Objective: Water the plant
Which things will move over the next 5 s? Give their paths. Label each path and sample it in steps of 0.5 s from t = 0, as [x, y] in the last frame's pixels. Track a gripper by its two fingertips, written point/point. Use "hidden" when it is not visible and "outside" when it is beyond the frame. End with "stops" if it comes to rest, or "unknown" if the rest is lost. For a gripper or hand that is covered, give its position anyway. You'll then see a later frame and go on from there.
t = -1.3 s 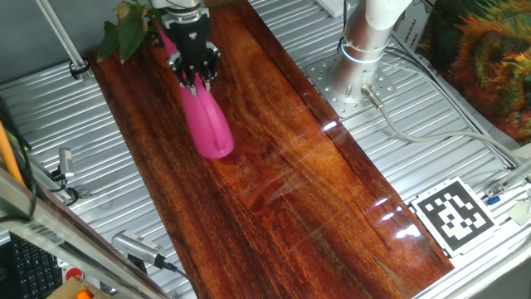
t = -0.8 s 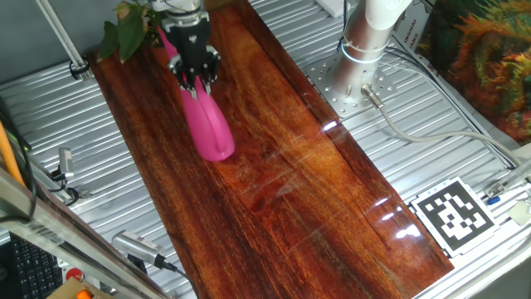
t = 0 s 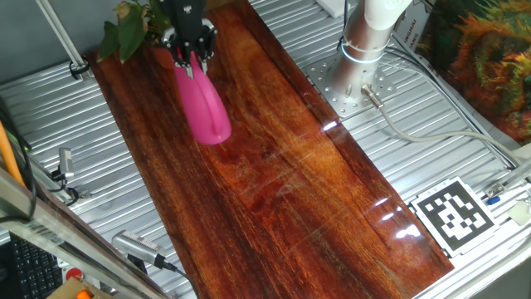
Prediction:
pink watering can: [197, 92] [197, 95] [198, 98] [198, 100] [198, 104] [198, 104] [197, 100] [198, 105] [199, 108] [198, 104] [196, 95]
robot gripper: [192, 78]/[205, 73] [192, 81]/[206, 76] [193, 85]/[206, 80] [193, 87]/[207, 82] [194, 91]/[207, 86] [194, 92]/[207, 87] [192, 87]/[206, 82] [193, 93]/[207, 88] [194, 97]/[207, 92] [193, 92]/[207, 87] [191, 82]/[205, 77]

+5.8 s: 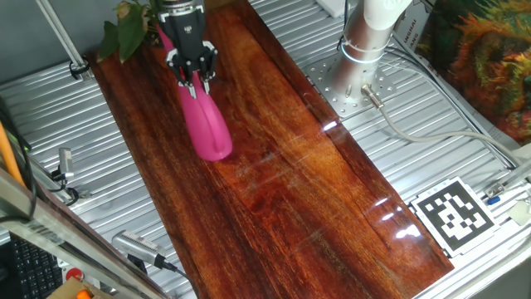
pink watering can: [199, 110] [196, 97] [196, 98] [199, 105] [200, 108] [200, 110] [201, 112] [200, 110] [200, 107] [199, 104] [197, 100]
robot gripper: [194, 98]/[207, 93] [191, 84]/[205, 80] [191, 85]/[205, 80] [194, 93]/[208, 88] [195, 96]/[208, 91] [195, 98]/[209, 94] [196, 100]/[209, 96] [195, 98]/[209, 94] [194, 95]/[208, 90] [194, 91]/[208, 87] [192, 86]/[206, 81]

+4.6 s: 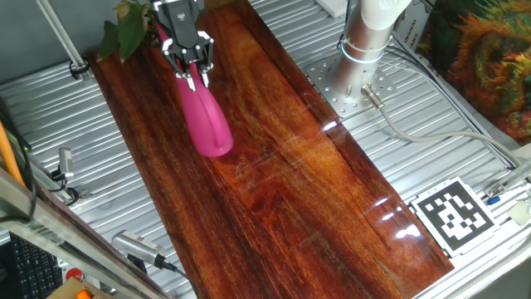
pink watering can: [199, 104] [197, 99] [195, 94] [195, 94] [195, 95] [195, 96] [195, 96] [195, 96] [195, 97] [195, 100] [196, 101]
robot gripper: [193, 91]/[207, 86] [192, 84]/[206, 80] [190, 78]/[204, 74] [190, 78]/[204, 74] [190, 78]/[204, 74] [191, 79]/[204, 75] [191, 79]/[204, 75] [191, 80]/[204, 76] [191, 81]/[204, 76] [191, 83]/[205, 79] [192, 85]/[205, 81]

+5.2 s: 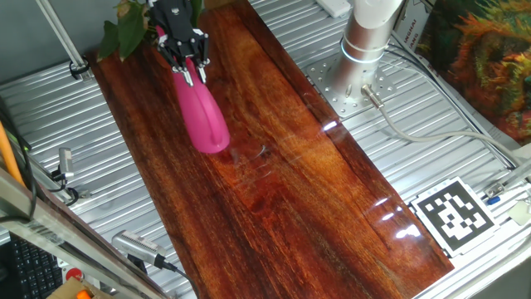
pink watering can: [196, 102] [196, 102] [196, 102] [200, 106] [205, 110] [211, 124] stops
robot gripper: [192, 86]/[205, 82] [192, 86]/[205, 82] [192, 86]/[205, 82] [192, 83]/[205, 80] [193, 80]/[205, 76] [195, 76]/[199, 76] [196, 75]/[200, 74] [195, 75]/[199, 74] [189, 76]/[205, 75] [183, 78]/[210, 76] [180, 78]/[210, 79]

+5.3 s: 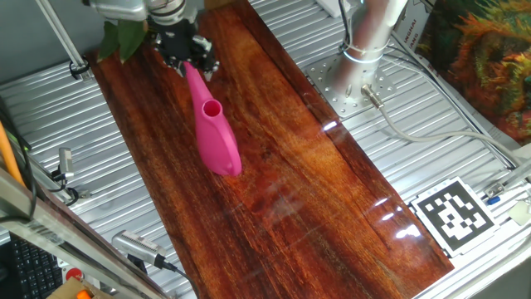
robot gripper: [181, 76]/[208, 81] [191, 91]/[213, 100] [199, 108]/[219, 116] [201, 119]/[222, 122] [197, 123]/[226, 120] [198, 130]/[229, 122] [198, 133]/[231, 122] stops

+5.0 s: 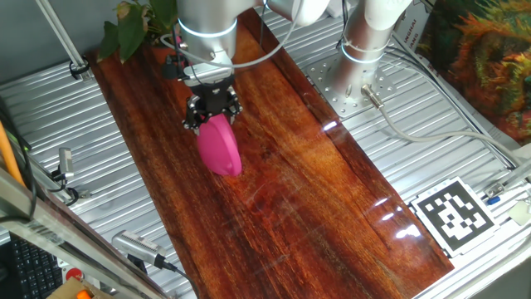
robot gripper: [197, 135]/[232, 123] [197, 135]/[232, 123] [200, 134]/[231, 124] [203, 134]/[228, 125] [208, 133]/[224, 127] [208, 133]/[223, 127] [206, 132]/[222, 127] [205, 129]/[221, 124] [205, 127]/[220, 123] [204, 125]/[219, 120] [202, 119]/[218, 114]

